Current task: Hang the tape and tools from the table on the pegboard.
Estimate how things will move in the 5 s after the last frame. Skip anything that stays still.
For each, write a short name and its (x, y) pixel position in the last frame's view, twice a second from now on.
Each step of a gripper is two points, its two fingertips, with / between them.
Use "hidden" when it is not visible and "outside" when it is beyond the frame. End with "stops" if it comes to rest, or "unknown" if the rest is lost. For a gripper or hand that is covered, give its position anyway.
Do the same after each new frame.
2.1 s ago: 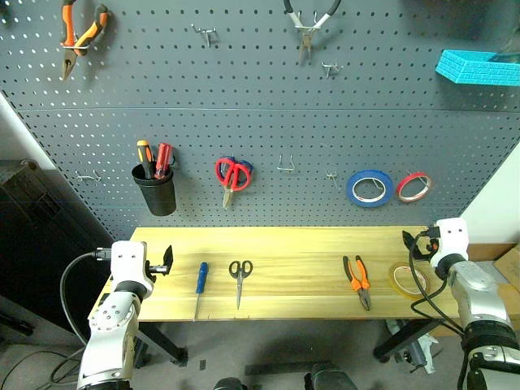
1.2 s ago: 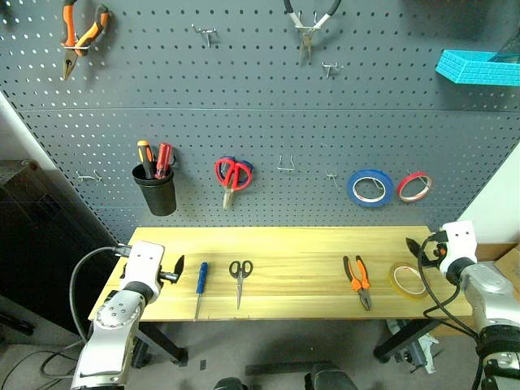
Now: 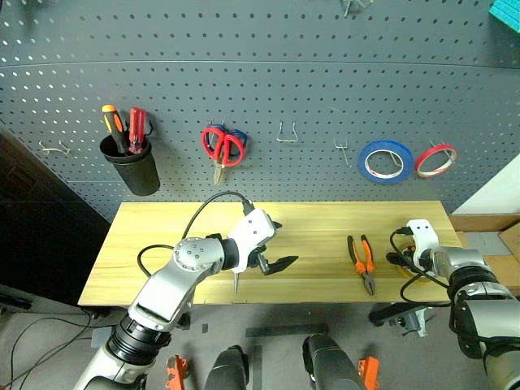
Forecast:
yellow tape roll: (418, 262) (406, 254) (382, 215) (347, 172) (341, 168) (338, 165) (336, 165) (334, 164) (331, 163) (337, 163) (343, 163)
orange and black pliers: (362, 263) (358, 263) (361, 263) (362, 263) (363, 263) (361, 263) (356, 262) (351, 260) (333, 245) (315, 196) (298, 147)
left gripper: (282, 225)/(298, 257) (278, 229)/(295, 259) (264, 211)/(286, 237) (264, 202)/(287, 228) (263, 204)/(285, 231) (252, 220)/(270, 249) (249, 221)/(268, 248) (246, 222)/(265, 248) (232, 222)/(253, 244) (233, 206)/(257, 226) (234, 189)/(260, 208)
right gripper: (386, 256)/(415, 251) (385, 252)/(405, 247) (364, 225)/(382, 221) (323, 189)/(336, 184) (325, 196)/(345, 192) (339, 254)/(370, 251) (341, 257)/(366, 254) (341, 259)/(358, 256) (328, 251)/(340, 249) (310, 207)/(323, 204) (292, 162)/(305, 159)

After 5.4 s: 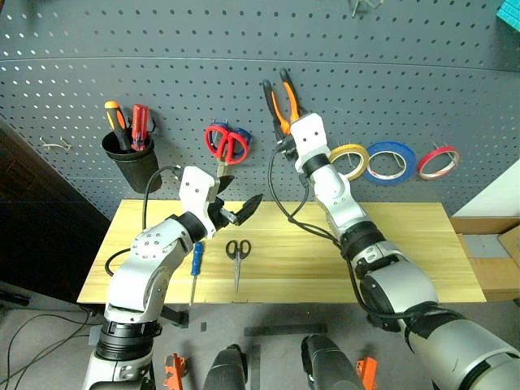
orange and black pliers: (284, 108) (292, 119) (294, 125) (294, 125) (295, 126) (296, 126) (294, 125) (293, 124) (296, 124) stops
small black scissors: (238, 259) (238, 259) (238, 259) (239, 259) (240, 259) (236, 258) (230, 249) (222, 201) (223, 151) (222, 154) (221, 149)
left gripper: (235, 176)/(263, 194) (224, 188)/(253, 202) (217, 221)/(245, 228) (221, 262)/(246, 265) (227, 262)/(248, 263) (232, 259)/(238, 261) (225, 251)/(231, 253) (214, 207)/(222, 211) (212, 160)/(222, 164) (213, 164)/(222, 167) (202, 196)/(217, 199)
right gripper: (277, 127)/(291, 123) (279, 159)/(310, 153) (273, 201)/(307, 187) (263, 254)/(283, 227) (267, 269)/(284, 241) (267, 276)/(284, 245) (266, 267)/(283, 236) (262, 240)/(281, 208) (258, 217)/(280, 187) (254, 214)/(277, 182) (254, 225)/(276, 194)

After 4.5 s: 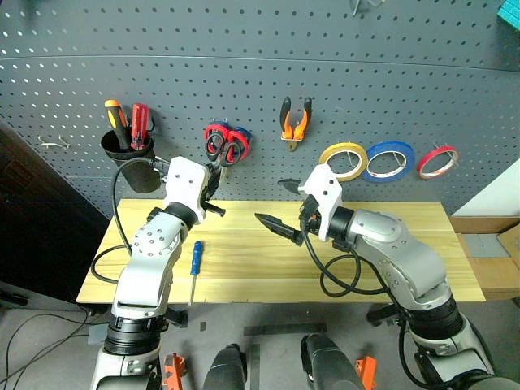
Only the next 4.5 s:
yellow tape roll: (343, 162) (345, 159) (345, 155) (346, 153) (346, 153) (345, 153) (345, 154) (343, 155) (340, 158) (332, 168)
orange and black pliers: (295, 124) (295, 120) (295, 115) (296, 112) (295, 112) (295, 112) (297, 114) (296, 115) (294, 119) (286, 133)
small black scissors: (222, 154) (221, 149) (219, 143) (219, 140) (219, 140) (219, 140) (221, 140) (219, 141) (220, 143) (220, 157)
blue screwdriver: (196, 266) (195, 264) (194, 262) (194, 261) (189, 256) (182, 215) (135, 133) (97, 78) (117, 138) (145, 152)
left gripper: (213, 164)/(222, 167) (202, 196)/(217, 199) (189, 236)/(211, 238) (180, 254)/(206, 256) (186, 246)/(195, 247) (176, 206)/(190, 206) (126, 123)/(143, 123) (84, 67)/(105, 68) (99, 114)/(138, 110) (154, 184)/(198, 184)
right gripper: (254, 214)/(277, 182) (254, 225)/(276, 194) (256, 242)/(276, 211) (256, 251)/(275, 220) (258, 255)/(274, 222) (242, 247)/(256, 208) (228, 224)/(247, 185) (214, 202)/(238, 165) (213, 193)/(239, 157) (280, 185)/(311, 167)

